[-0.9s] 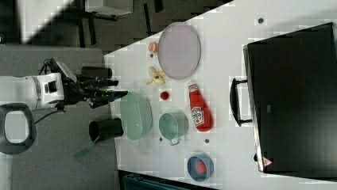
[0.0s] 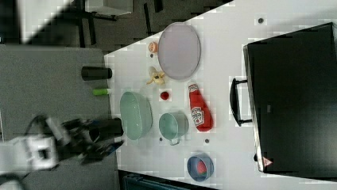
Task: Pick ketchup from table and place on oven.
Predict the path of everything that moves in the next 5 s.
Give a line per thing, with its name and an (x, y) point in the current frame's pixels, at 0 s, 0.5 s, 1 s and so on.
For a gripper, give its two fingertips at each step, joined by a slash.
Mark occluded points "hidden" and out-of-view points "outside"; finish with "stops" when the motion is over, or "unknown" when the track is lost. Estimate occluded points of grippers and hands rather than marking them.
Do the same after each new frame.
red plush ketchup bottle: (200, 109) (200, 109) (199, 110) (196, 111) (194, 113) (168, 113) (139, 114) (109, 114) (150, 101) (197, 91) (253, 93)
black robot gripper: (123, 142)/(112, 132) (169, 132)/(161, 127) (198, 125)/(190, 123) (201, 120)/(193, 118) (204, 115)/(195, 113) (181, 115)/(171, 113) (153, 116)/(142, 114) (125, 116)/(113, 115) (168, 108)/(154, 106) (215, 102)/(198, 101) (269, 109)/(246, 108)

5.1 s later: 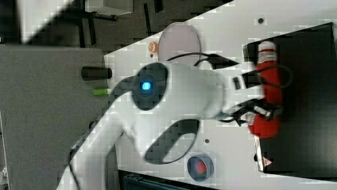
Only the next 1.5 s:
red plush ketchup bottle: (267, 93) (276, 86) (272, 85) (269, 84)
black robot gripper: (282, 110)/(258, 109) (292, 105)/(268, 103) (272, 106)/(247, 106) (254, 107)/(229, 108)

